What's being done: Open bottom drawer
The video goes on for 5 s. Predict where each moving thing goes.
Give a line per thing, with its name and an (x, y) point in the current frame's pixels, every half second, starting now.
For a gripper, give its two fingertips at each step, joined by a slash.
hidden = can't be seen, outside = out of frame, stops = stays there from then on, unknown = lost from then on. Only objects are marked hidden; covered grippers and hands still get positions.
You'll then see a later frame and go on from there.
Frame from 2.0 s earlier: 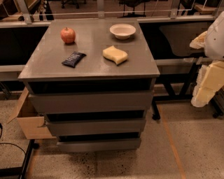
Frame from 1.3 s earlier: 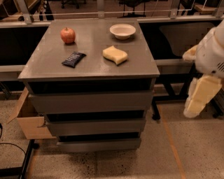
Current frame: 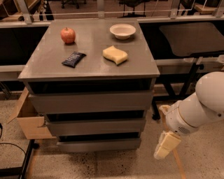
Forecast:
robot gripper with yellow fingers: (160, 108)/(157, 157) (148, 120)/(148, 167) (137, 131)/(138, 172) (128, 142)/(127, 176) (118, 153)/(117, 178) (116, 151)/(116, 178) (114, 145)/(113, 178) (112, 142)/(112, 175) (111, 141)/(111, 174) (113, 140)/(113, 172) (113, 138)/(114, 170)

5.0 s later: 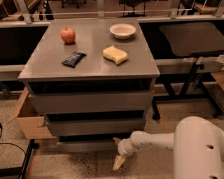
gray cabinet drawer: (99, 144) (99, 144) (99, 144) (99, 144) (99, 145) (99, 145) (99, 146) (99, 147) (99, 149) (99, 150) (99, 152)
robot gripper with yellow fingers: (113, 138)/(114, 170) (112, 136)/(113, 166) (110, 136)/(112, 162) (109, 137)/(110, 157) (109, 138)/(109, 152) (109, 140)/(109, 148) (109, 143)/(109, 150) (110, 146)/(110, 152) (110, 150)/(110, 156) (112, 153)/(112, 160) (112, 156)/(112, 163)

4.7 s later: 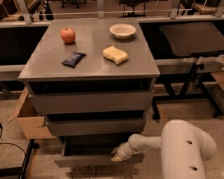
gray cabinet drawer: (99, 150) (99, 153) (99, 154) (99, 155) (99, 156) (99, 157) stops
robot gripper with yellow fingers: (112, 153)/(112, 160) (112, 158)/(112, 165) (112, 160)/(112, 167) (112, 161)/(112, 169) (112, 163)/(112, 171) (112, 165)/(112, 173) (112, 166)/(112, 174) (112, 166)/(112, 174) (113, 166)/(113, 177) (113, 162)/(114, 178) (116, 156)/(117, 178)

